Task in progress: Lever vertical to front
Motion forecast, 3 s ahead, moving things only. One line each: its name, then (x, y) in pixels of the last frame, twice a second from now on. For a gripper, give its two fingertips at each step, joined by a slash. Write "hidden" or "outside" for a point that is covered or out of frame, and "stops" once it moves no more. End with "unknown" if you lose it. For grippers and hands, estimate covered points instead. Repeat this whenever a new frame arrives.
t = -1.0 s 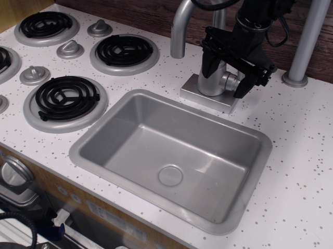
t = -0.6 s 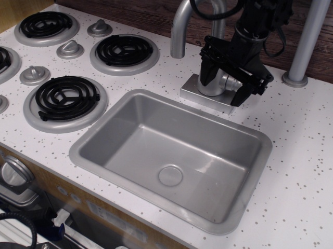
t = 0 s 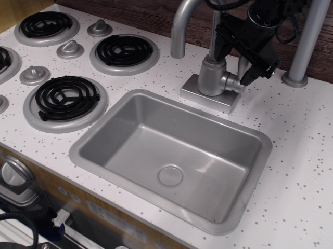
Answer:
silver faucet lever: (242, 73) (242, 73) (241, 74) (236, 85) (232, 93) stops
black robot gripper: (217, 60)/(243, 85) (230, 55)/(250, 76) (232, 62)/(246, 76) (223, 83)/(238, 95) (217, 99)/(233, 108) (205, 100)/(228, 115) (193, 101)/(223, 121)

